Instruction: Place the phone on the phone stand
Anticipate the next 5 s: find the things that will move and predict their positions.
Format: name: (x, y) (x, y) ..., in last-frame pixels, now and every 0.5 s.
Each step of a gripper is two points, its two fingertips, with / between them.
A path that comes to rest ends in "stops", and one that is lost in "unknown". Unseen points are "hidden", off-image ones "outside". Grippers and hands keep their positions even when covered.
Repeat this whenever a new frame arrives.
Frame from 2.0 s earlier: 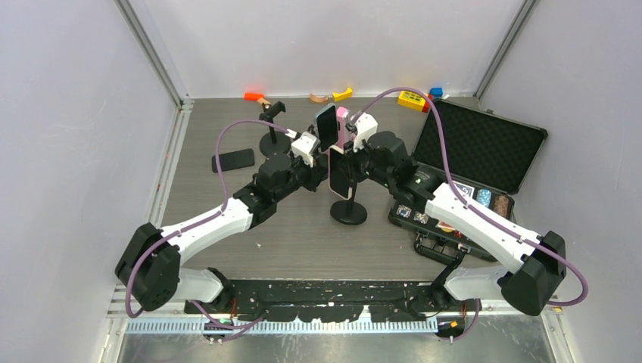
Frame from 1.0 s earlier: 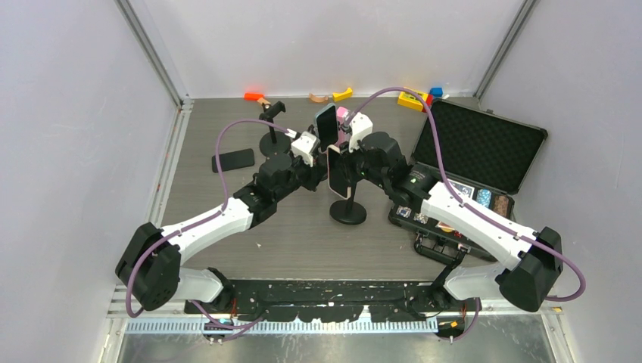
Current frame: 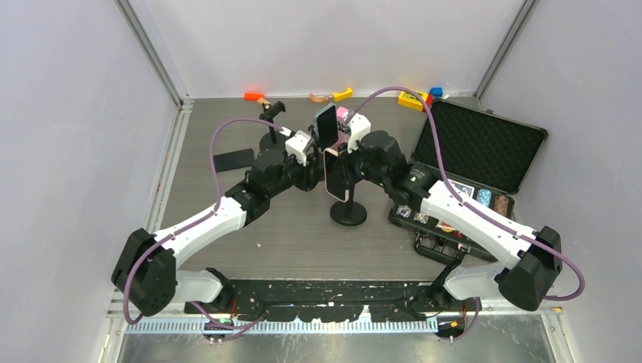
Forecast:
cream-cased phone: (335, 175) (335, 176) (340, 174) (345, 171) (365, 170) (359, 186) (348, 192) (344, 196) (344, 198) (338, 195) (331, 196)
black round-base phone stand: (348, 201) (348, 201) (350, 199) (352, 198) (364, 200) (360, 216) (351, 223) (348, 227) (349, 228) (345, 221) (335, 218)
robot's left gripper: (316, 166)/(325, 172) (313, 166)/(324, 173) (307, 165)/(322, 175) (304, 166)/(322, 177) (304, 169)/(322, 183) (305, 166)/(322, 183) (318, 176)/(327, 199) (332, 188)/(333, 207) (334, 197)/(334, 199) (327, 190)/(328, 194) (317, 194)/(319, 199)
robot's right gripper: (338, 165)/(342, 163) (338, 166)/(342, 164) (336, 168)/(340, 166) (336, 169)/(340, 166) (368, 164)/(372, 162) (354, 179)/(357, 176) (342, 187)/(344, 183) (339, 191)/(341, 187) (340, 192)/(341, 189) (336, 187)/(338, 183) (330, 194)/(335, 183)

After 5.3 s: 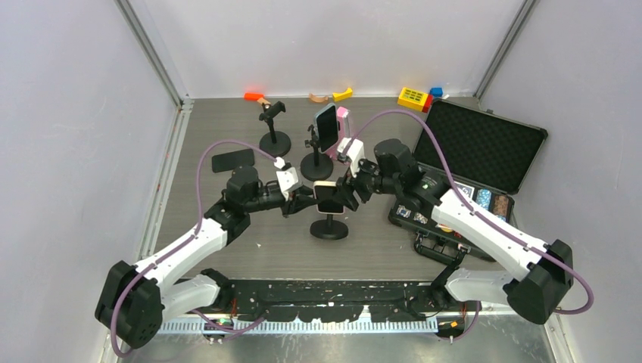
cream-cased phone: (328, 198) (327, 202) (325, 210) (321, 205) (316, 195) (311, 198) (310, 210) (310, 217) stops
black round-base phone stand: (329, 218) (328, 220) (326, 232) (325, 227) (323, 213) (320, 209) (319, 214) stops
robot's left gripper: (315, 193)/(317, 198) (316, 200)/(317, 205) (313, 207)/(314, 212) (309, 211)/(311, 216) (302, 186)/(304, 191) (299, 194)/(301, 200) (297, 206)/(297, 212) (299, 215)/(299, 221) stops
robot's right gripper: (333, 198)/(343, 179) (338, 216)/(345, 197) (337, 217)/(339, 210) (334, 219)/(336, 213) (326, 192)/(329, 184) (323, 204)/(325, 196) (318, 217)/(320, 209) (320, 228)/(322, 220) (320, 226)/(322, 219) (320, 224)/(322, 218) (326, 220)/(332, 203)

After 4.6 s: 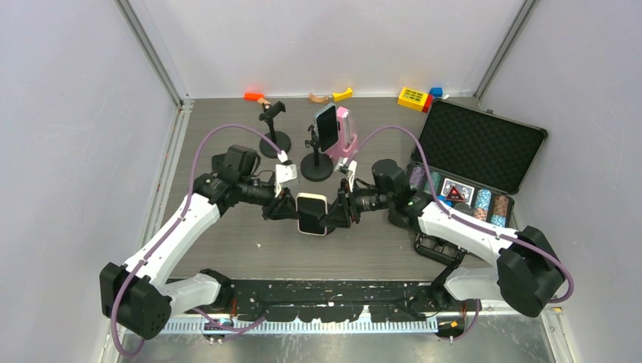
cream-cased phone: (312, 214) (314, 217) (315, 220) (320, 217) (342, 198) (360, 167) (358, 147) stops
black round-base phone stand: (317, 216) (319, 219) (320, 222) (325, 220) (349, 207) (364, 178) (362, 160) stops
robot's left gripper: (300, 211)/(301, 216) (302, 216)/(302, 221) (301, 215)/(302, 221) (300, 211)/(302, 225) (291, 194)/(298, 221) (284, 181)/(296, 208) (274, 173)/(290, 199) (262, 166)/(282, 189) (234, 156)/(260, 169) (246, 120)/(270, 131) (266, 114)/(282, 120)
robot's right gripper: (320, 223)/(322, 218) (327, 220)/(333, 201) (322, 222)/(327, 198) (318, 214)/(318, 211) (345, 195)/(346, 191) (362, 164)/(364, 161) (361, 145)/(362, 142) (363, 148)/(367, 136) (365, 153)/(374, 132) (372, 165)/(384, 142) (374, 170)/(388, 148)

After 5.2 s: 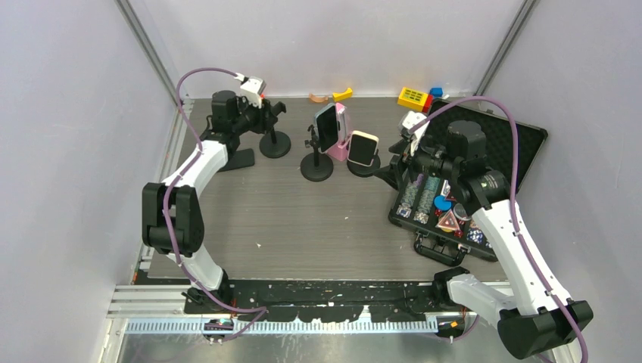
black round-base phone stand: (274, 132) (276, 153) (296, 204) (304, 210) stops
black phone: (233, 160) (233, 160) (233, 160) (233, 160) (233, 160) (233, 160) (233, 160) (239, 170) (247, 178) (256, 185) (255, 184)
robot's left gripper: (268, 114)/(277, 118) (270, 131)/(275, 134) (288, 185)/(291, 190) (290, 182)/(300, 207) (249, 145)/(268, 169) (228, 132)/(247, 144) (225, 140)/(243, 146) (230, 161)/(244, 165) (245, 182)/(263, 192) (247, 178)/(266, 189) (249, 179)/(265, 188)
robot's right gripper: (375, 171)/(389, 149) (376, 174)/(390, 151) (375, 174)/(389, 153) (374, 177)/(388, 156) (373, 182)/(386, 162) (372, 187)/(384, 167) stops

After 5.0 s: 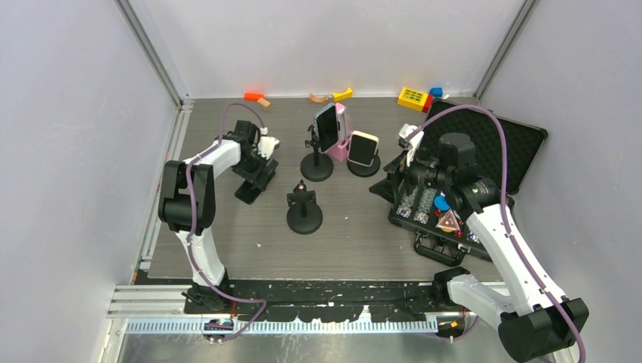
black phone: (255, 185) (255, 184) (257, 177) (263, 183) (265, 188) (269, 183) (282, 175) (296, 178) (310, 181) (318, 177) (320, 166)
robot's left gripper: (249, 179)/(265, 188) (249, 177)/(265, 188) (249, 166)/(265, 181) (255, 170)/(271, 188) (255, 172)/(271, 191) (252, 169)/(268, 189) (258, 145)/(276, 178) (295, 173)/(299, 197) (313, 195)/(313, 197) (320, 190)/(320, 192) (326, 176)/(327, 177)
robot's right gripper: (371, 187)/(383, 168) (347, 180)/(358, 159) (313, 168)/(323, 151) (282, 163)/(294, 151) (269, 175)/(280, 166) (267, 174)/(269, 173) (293, 171)/(295, 168) (320, 179)/(320, 176) (321, 176)/(321, 172) (326, 159)/(333, 144) (327, 150)/(329, 139)

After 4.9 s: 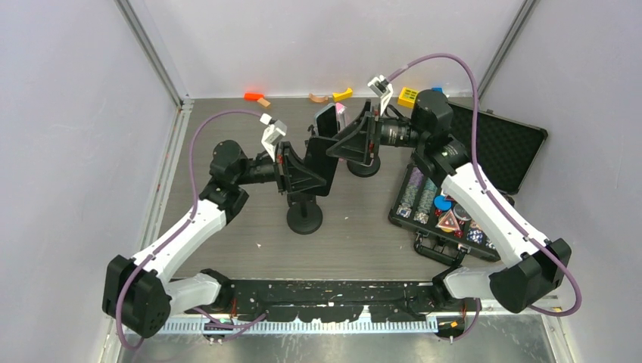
black round-base phone stand: (304, 210) (304, 210) (304, 210) (304, 210) (304, 210) (301, 208) (297, 207) (298, 207) (308, 209) (316, 212) (318, 215)
black phone: (320, 166) (321, 163) (322, 166) (332, 171) (329, 185) (327, 188) (325, 190) (323, 189) (317, 196) (302, 207) (298, 211)
robot's left gripper: (325, 177)/(325, 179) (328, 174)/(328, 175) (328, 173)/(328, 176) (304, 164)/(316, 188) (282, 192)/(294, 211) (279, 186)/(291, 200) (276, 187)/(283, 193) (279, 190)/(283, 194) (294, 190)/(298, 194) (306, 191)/(308, 195) (305, 193)/(307, 198)
robot's right gripper: (327, 152)/(331, 140) (321, 148)/(322, 142) (320, 148)/(320, 146) (330, 158)/(330, 156) (323, 174)/(324, 172) (324, 175)/(324, 173) (320, 176)/(320, 174) (318, 176)/(318, 174) (314, 182)/(314, 179) (288, 197)/(287, 194) (288, 211)/(287, 208)

